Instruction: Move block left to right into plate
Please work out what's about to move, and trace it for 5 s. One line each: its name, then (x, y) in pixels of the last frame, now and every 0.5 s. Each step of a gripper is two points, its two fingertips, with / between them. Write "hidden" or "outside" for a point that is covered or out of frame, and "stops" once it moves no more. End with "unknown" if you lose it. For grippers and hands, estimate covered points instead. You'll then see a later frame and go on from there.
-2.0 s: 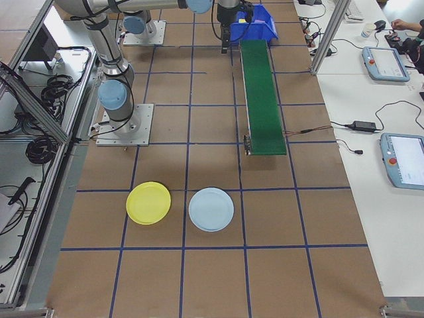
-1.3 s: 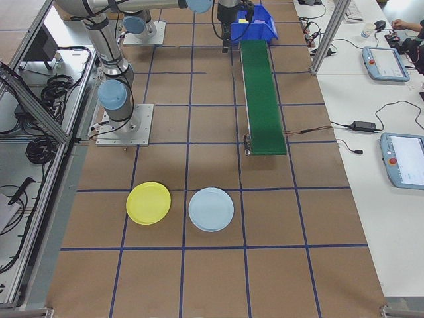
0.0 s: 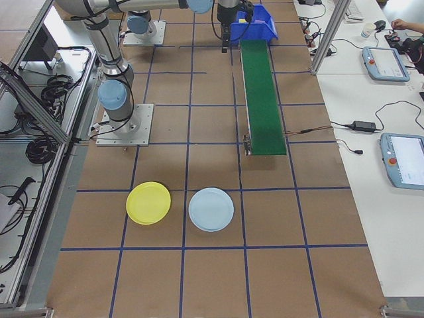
yellow cube: hidden hidden hidden hidden hidden hidden hidden (250, 6) (251, 20) (253, 31) (255, 42)
robot's left gripper: outside/(246, 1) outside/(247, 8) (250, 3)/(246, 12) (248, 11)/(245, 19) (248, 18)/(244, 26) (246, 24)/(245, 27) (252, 7)/(251, 10) outside (253, 17)/(253, 19) (257, 25)/(256, 31) (256, 25)/(256, 32)

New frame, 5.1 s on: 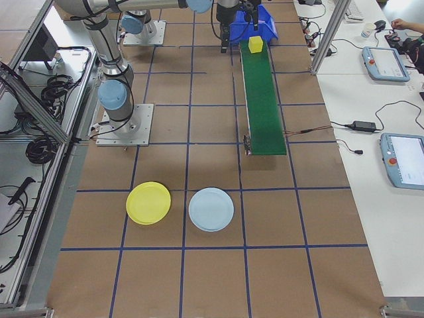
yellow cube: (256, 44) (256, 48) (257, 51) (257, 56) (258, 60) (258, 64) hidden hidden hidden hidden hidden
robot's left gripper: (257, 23)/(257, 30) (259, 6)/(259, 12) outside/(262, 2) (269, 0)/(265, 7) (272, 9)/(266, 16) (267, 16)/(260, 23) (265, 16)/(259, 23) (262, 19)/(257, 25) (261, 21)/(255, 27) (260, 24)/(256, 28) (262, 19)/(259, 23)
robot's right gripper: (223, 39)/(224, 52) (225, 42)/(225, 55) (226, 47)/(226, 60) (241, 61)/(242, 75) (257, 75)/(259, 92) (263, 93)/(267, 111) (261, 104)/(265, 122) (261, 107)/(265, 124) (259, 111)/(266, 127) (259, 112)/(267, 128) (263, 113)/(271, 129)

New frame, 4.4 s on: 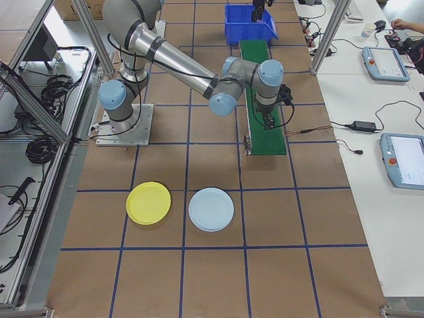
yellow cube: hidden hidden (262, 93) (262, 95) (263, 100) (264, 104) (265, 109) (266, 114) (267, 119) (267, 124) (255, 136)
purple cube: hidden hidden (263, 6) (262, 8) (256, 23) (249, 39) (249, 46) (249, 51) (250, 54) (251, 58) (252, 62)
robot's left gripper: (260, 23)/(256, 27) (261, 23)/(258, 26) (263, 1)/(261, 5) (261, 2)/(259, 6) (257, 22)/(256, 26) (254, 27)/(251, 34) (257, 18)/(253, 26) outside outside outside outside
robot's right gripper: (259, 112)/(267, 128) (263, 113)/(271, 129) (264, 113)/(272, 130) (264, 113)/(272, 129) (266, 113)/(274, 129) (270, 110)/(276, 127) (272, 105)/(276, 124) (271, 105)/(275, 123) (269, 108)/(273, 126) (267, 120)/(269, 127) (265, 129)/(267, 134)

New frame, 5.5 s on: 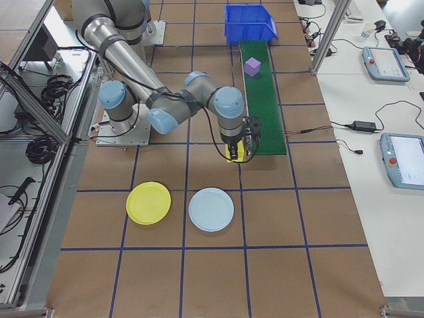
yellow cube: (235, 152) (201, 172) (167, 193) (146, 206) stops
purple cube: (252, 67) (253, 71) (253, 75) (254, 79) (255, 84) (255, 88) hidden hidden (256, 106) (257, 109) (257, 114)
robot's right gripper: (234, 149)/(235, 154) (181, 177)/(181, 183) (149, 185)/(144, 206) (149, 190)/(143, 212) (168, 181)/(164, 203) (220, 144)/(219, 165) (248, 115)/(244, 134) (267, 99)/(261, 118) (270, 95)/(263, 113) (267, 100)/(260, 117) (264, 110)/(260, 121)

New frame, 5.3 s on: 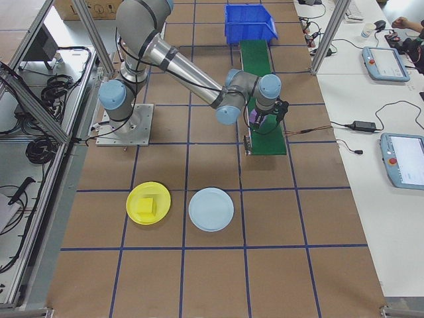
purple cube: (258, 117) (247, 138) (237, 159) (225, 178) (211, 197) stops
robot's right gripper: (262, 116)/(259, 121) (258, 124)/(257, 130) (248, 150)/(248, 156) (223, 180)/(224, 190) (214, 189)/(216, 209) (212, 186)/(213, 207) (217, 137)/(218, 157) (225, 83)/(227, 99) (228, 45)/(230, 59) (223, 34)/(225, 47) (225, 38)/(227, 50)

